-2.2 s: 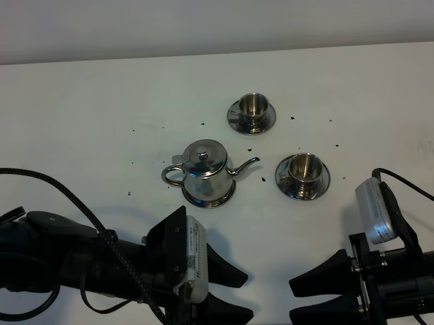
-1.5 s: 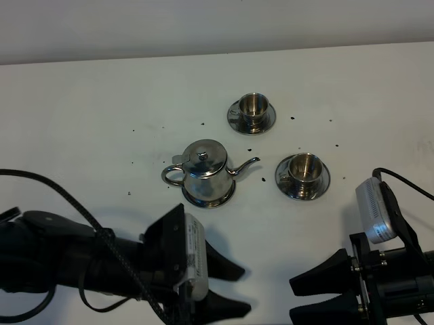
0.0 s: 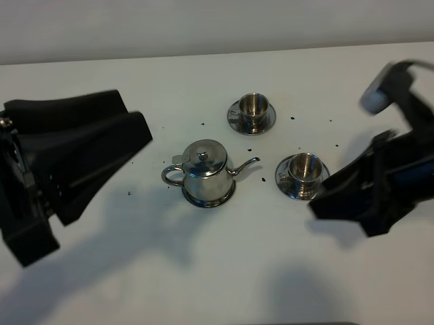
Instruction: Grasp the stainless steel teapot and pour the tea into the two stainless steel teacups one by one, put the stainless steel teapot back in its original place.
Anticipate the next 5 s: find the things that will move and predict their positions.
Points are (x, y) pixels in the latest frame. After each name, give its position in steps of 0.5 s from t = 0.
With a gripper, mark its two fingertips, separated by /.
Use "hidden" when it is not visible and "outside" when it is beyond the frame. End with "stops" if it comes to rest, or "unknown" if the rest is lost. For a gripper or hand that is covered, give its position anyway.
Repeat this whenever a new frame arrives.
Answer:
left gripper: (148, 127)/(122, 99) (143, 172)/(133, 149) (164, 181)/(160, 167) (197, 160)/(187, 154) (192, 168)/(184, 160) (189, 170)/(182, 158) (199, 157)/(191, 146) (195, 161)/(189, 149) (189, 168)/(184, 155) (183, 174)/(178, 160) (175, 178)/(172, 163)

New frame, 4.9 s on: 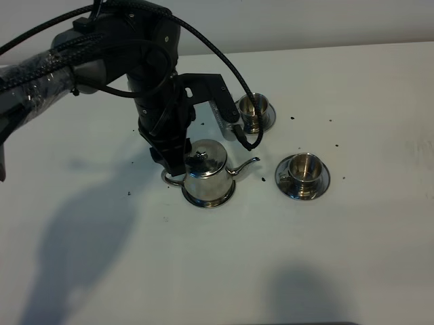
stainless steel teapot: (207, 171) (207, 171) (207, 171) (207, 171) (207, 170) (210, 169) (213, 168) (213, 167) (214, 159) (218, 143) (225, 130)
left gripper: (178, 175)/(174, 161) (167, 186)/(165, 169) (169, 190)/(167, 171) (175, 191)/(171, 172) (179, 192)/(174, 173) (181, 189)/(176, 175) (182, 184)/(179, 176) (182, 181)/(180, 175) (182, 173)/(180, 167) (186, 154)/(184, 148) (193, 134)/(191, 128)

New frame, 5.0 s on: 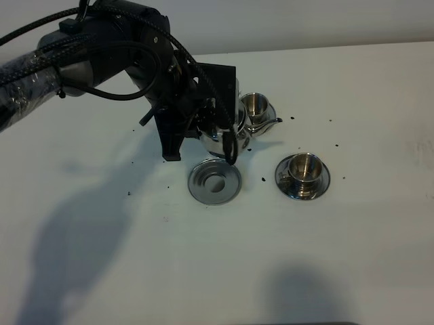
stainless steel teapot: (225, 129) (234, 131) (240, 129) (245, 126) (247, 123) (249, 121) (251, 119) (257, 122) (259, 126) (260, 126) (262, 121)
left gripper: (193, 132)/(192, 127) (204, 127)/(202, 122) (210, 123)/(209, 118) (217, 119)/(216, 113) (220, 114)/(219, 109) (223, 110)/(223, 105) (226, 106)/(226, 101) (234, 106)/(234, 101) (238, 108)/(238, 103) (240, 108)/(240, 103) (243, 103)/(243, 98)

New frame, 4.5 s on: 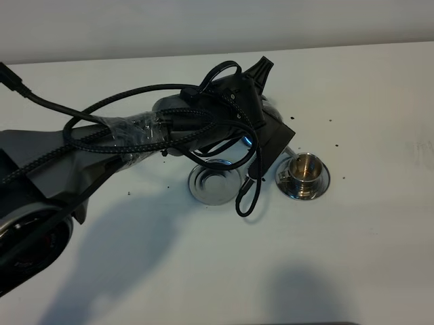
stainless steel teapot: (260, 126) (262, 121) (264, 116) (266, 112) (268, 109) (270, 108) (270, 108) (263, 117) (263, 132) (263, 159) (260, 181)
left gripper: (240, 108)/(240, 103) (243, 103)/(243, 98) (246, 98)/(247, 93) (250, 94)/(250, 89) (252, 91)/(253, 86) (254, 90)/(255, 85) (254, 90)/(255, 85) (241, 103)/(242, 99) (235, 133)/(233, 128) (234, 174)/(231, 169) (231, 202)/(228, 197)

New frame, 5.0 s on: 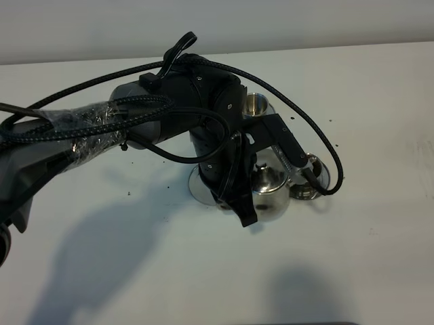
stainless steel teapot: (262, 184) (229, 150) (195, 116) (182, 94) (195, 87) (197, 84) (199, 80) (200, 76) (204, 69) (208, 65) (212, 64)
left gripper: (234, 205)/(231, 200) (200, 163)/(198, 158) (167, 121)/(165, 116) (154, 92)/(153, 88) (168, 82)/(167, 77) (172, 75)/(172, 70) (174, 70)/(174, 65) (178, 64)/(178, 59) (183, 56)/(183, 51) (188, 51)/(188, 46) (193, 49)/(193, 44)

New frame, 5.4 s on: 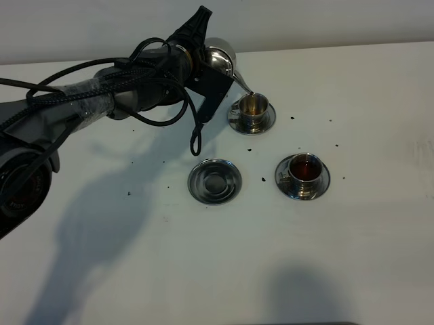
left gripper: (197, 48)/(197, 43) (197, 47)/(197, 42) (198, 45)/(198, 40) (199, 43)/(199, 38) stops

